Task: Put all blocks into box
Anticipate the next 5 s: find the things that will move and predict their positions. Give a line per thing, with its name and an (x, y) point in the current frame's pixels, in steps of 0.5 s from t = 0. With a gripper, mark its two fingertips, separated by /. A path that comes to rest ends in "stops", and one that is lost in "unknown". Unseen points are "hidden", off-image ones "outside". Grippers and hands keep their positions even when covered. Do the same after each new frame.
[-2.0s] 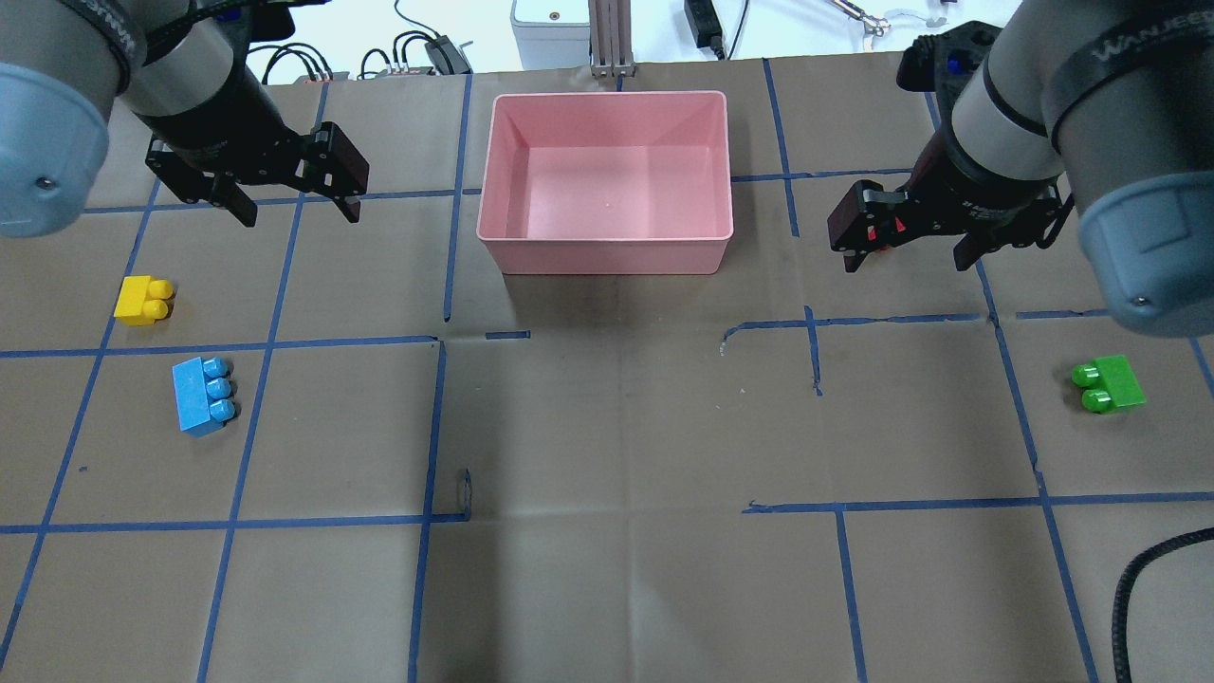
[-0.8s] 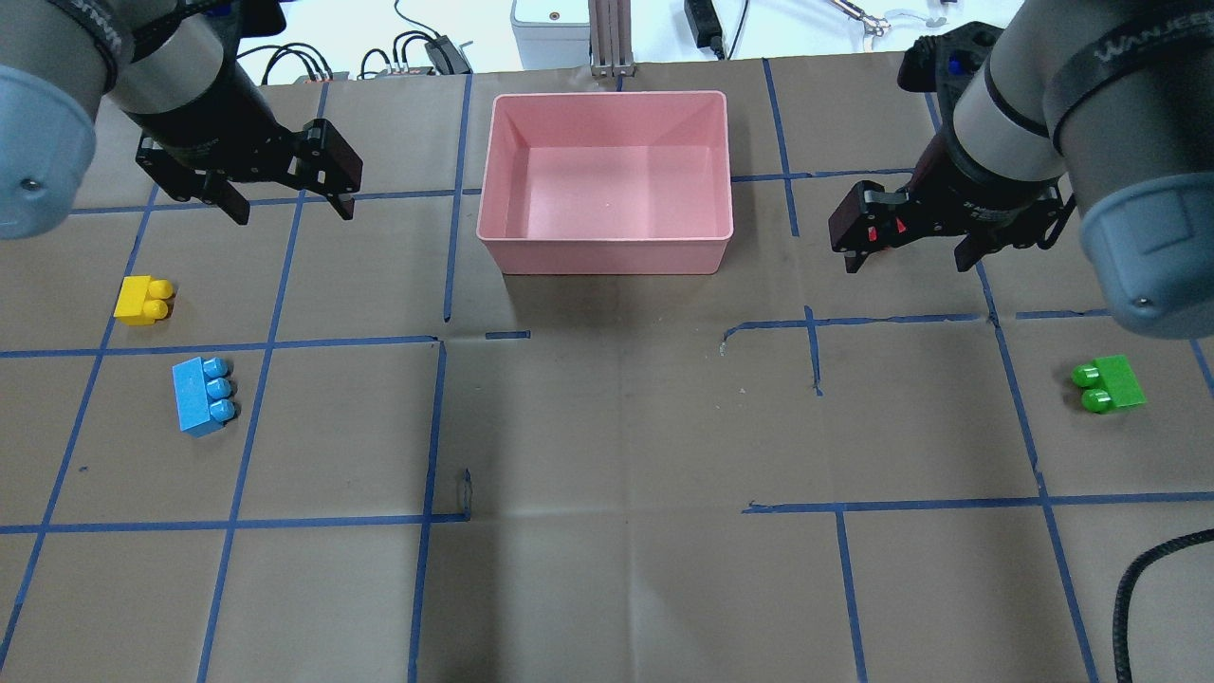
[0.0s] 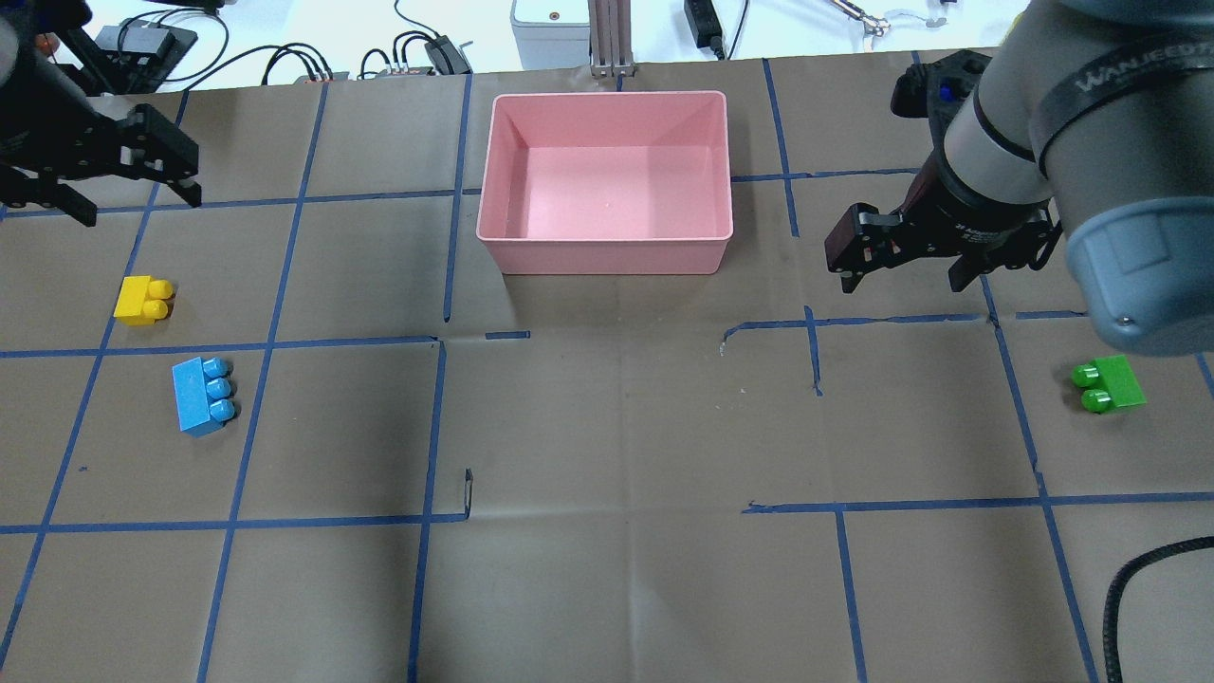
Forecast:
green block: (1108, 385) (1108, 385) (1108, 385) (1108, 385) (1108, 385) (1108, 385) (1108, 385) (1108, 385) (1108, 385) (1115, 381) (1142, 367)
robot's left gripper: (103, 219)/(199, 201) (16, 262)/(109, 237) (26, 298)/(114, 270) (71, 335)/(150, 307) (114, 350)/(185, 327) (146, 358)/(211, 336) (167, 373)/(229, 352) (173, 385)/(235, 364) (171, 392)/(232, 370) (187, 388)/(229, 372) (187, 385)/(226, 370)
robot's right gripper: (848, 284)/(947, 284) (851, 290)/(949, 289) (923, 277)/(1021, 269) (1145, 279)/outside (1145, 302)/outside (1088, 354)/(1164, 346) (1089, 379)/(1160, 371) (1087, 380)/(1158, 373) (1081, 384)/(1150, 377) (1086, 386)/(1135, 382) (1110, 367)/(1158, 362)

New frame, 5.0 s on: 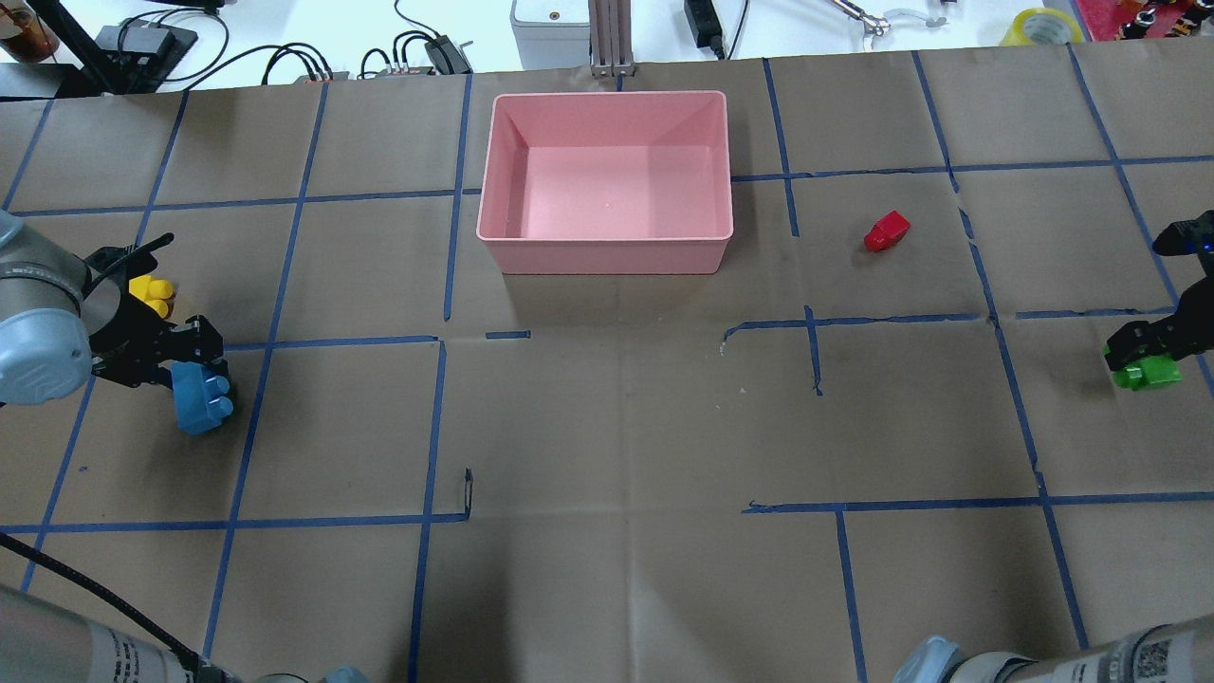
blue block: (201, 395) (126, 319) (86, 221) (165, 161) (263, 119) (341, 103) (443, 103) (506, 121) (535, 146) (565, 170) (577, 180)
green block: (1144, 366) (1134, 278) (867, 189) (709, 164) (644, 153) (599, 205) (582, 224) (583, 227) (584, 232) stops
robot's left gripper: (185, 383)/(225, 368) (114, 313)/(158, 297) (75, 213)/(125, 199) (157, 147)/(208, 142) (252, 96)/(301, 98) (325, 82)/(370, 86) (421, 83)/(465, 85) (513, 117)/(556, 115) (512, 132)/(572, 128) (436, 80)/(508, 74) (216, 72)/(294, 66)
robot's right gripper: (1115, 363)/(1162, 358) (1098, 276)/(1146, 271) (845, 189)/(877, 185) (684, 155)/(710, 154) (627, 143)/(652, 141) (618, 152)/(654, 148) (715, 156)/(762, 142) (859, 159)/(923, 144) (878, 179)/(952, 190) (868, 197)/(936, 219) (862, 205)/(924, 232)

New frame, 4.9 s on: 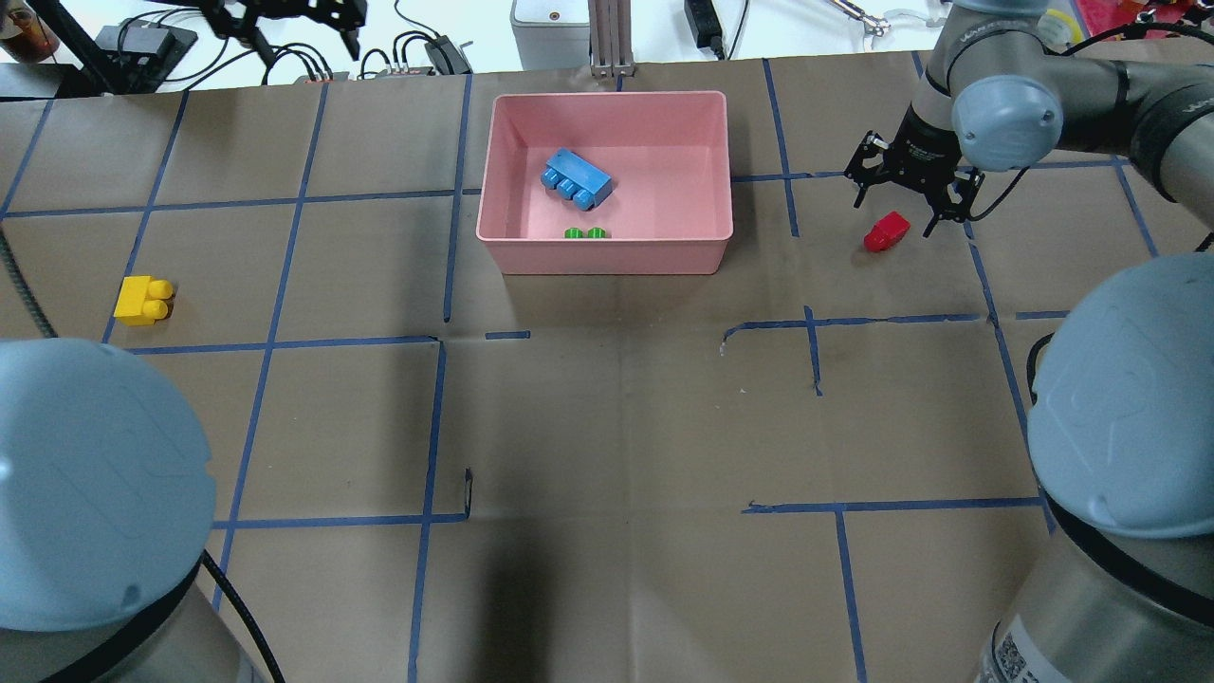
yellow block: (144, 300) (144, 300) (144, 300) (144, 300) (144, 300) (144, 300) (144, 300) (143, 300) (143, 297) (141, 294) (123, 275)
red block: (886, 231) (886, 231) (886, 231) (889, 233) (901, 229) (884, 196) (784, 134) (674, 114) (624, 133) (670, 177) (675, 180)
robot's left gripper: (272, 65)/(350, 57) (72, 121)/(150, 118) (2, 206)/(72, 201) (32, 268)/(95, 262) (95, 280)/(151, 272) (123, 284)/(177, 277) (116, 301)/(171, 295) (126, 303)/(164, 299) (127, 297)/(152, 295) (124, 294)/(149, 292) (106, 276)/(132, 274)
robot's right gripper: (863, 205)/(925, 232) (865, 203)/(925, 230) (866, 223)/(926, 249) (872, 230)/(921, 251) (884, 242)/(907, 252) (892, 211)/(919, 219) (791, 131)/(817, 136) (639, 116)/(663, 117) (586, 124)/(630, 125) (596, 121)/(662, 124) (669, 107)/(742, 117)

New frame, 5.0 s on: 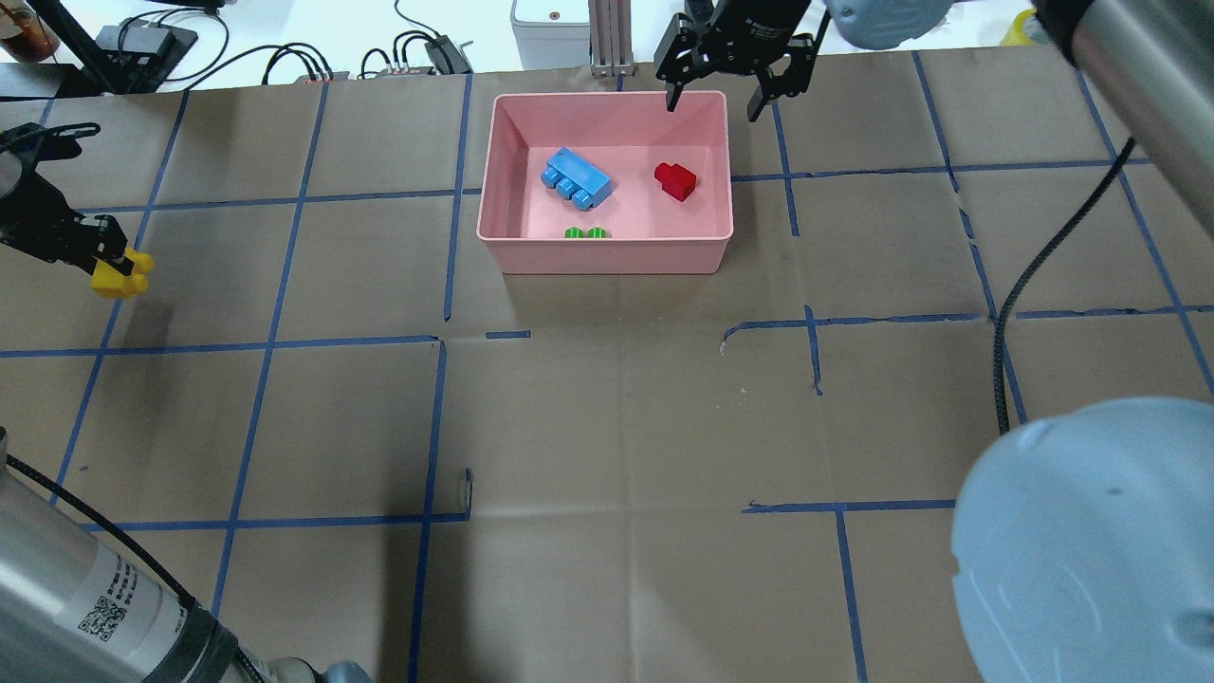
yellow block: (121, 273) (93, 209) (203, 143) (387, 111) (523, 127) (527, 169) (526, 211) (525, 228) stops
robot's left gripper: (102, 272)/(128, 270) (77, 209)/(105, 207) (182, 143)/(210, 139) (361, 110)/(390, 100) (503, 127)/(529, 114) (534, 157)/(569, 140) (495, 126)/(561, 103) (379, 130)/(459, 123) (257, 184)/(348, 191) (247, 204)/(344, 206) (262, 212)/(359, 213)
robot's right gripper: (676, 107)/(751, 117) (773, 139)/(864, 140) (810, 248)/(910, 246) (819, 303)/(922, 300) (820, 307)/(923, 305) (818, 305)/(920, 303) (818, 302)/(921, 301) (818, 299)/(921, 298) (819, 292)/(922, 291) (819, 291)/(922, 290) (843, 295)/(947, 292)

